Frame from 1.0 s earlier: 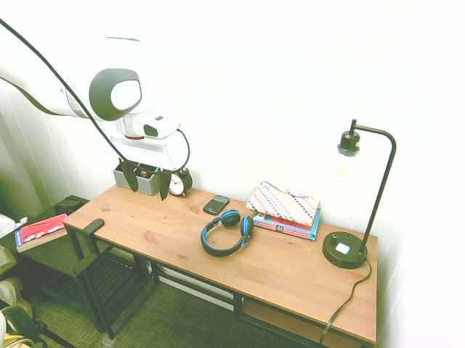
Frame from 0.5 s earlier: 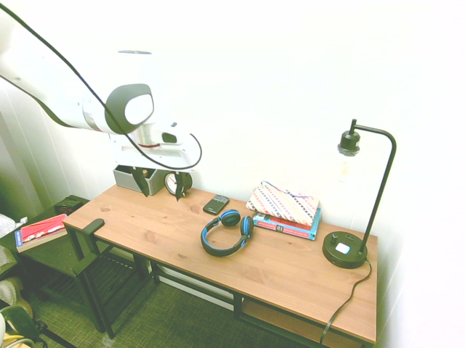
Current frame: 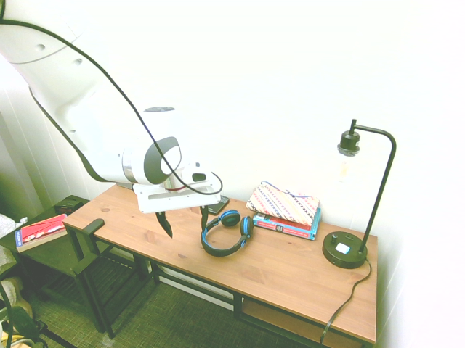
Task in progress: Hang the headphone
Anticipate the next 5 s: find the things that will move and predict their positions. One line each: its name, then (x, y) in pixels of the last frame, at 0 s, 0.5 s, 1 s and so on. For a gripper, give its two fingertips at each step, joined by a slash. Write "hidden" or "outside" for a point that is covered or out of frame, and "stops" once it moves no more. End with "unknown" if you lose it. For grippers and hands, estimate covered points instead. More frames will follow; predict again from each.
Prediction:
black and blue headphones: (227, 233) (227, 233) (227, 233) (228, 233) (228, 233) (210, 217) (154, 193) (78, 219) (63, 249) (69, 267) (79, 270)
gripper: (204, 232)/(175, 236) (215, 239)/(188, 244) (214, 237)/(192, 242) (212, 236)/(199, 239) (207, 242)/(204, 242) (186, 216)/(185, 216) (134, 187)/(133, 187) (63, 203)/(63, 203) (50, 239)/(50, 238) (67, 254)/(67, 253) (74, 255)/(74, 255)

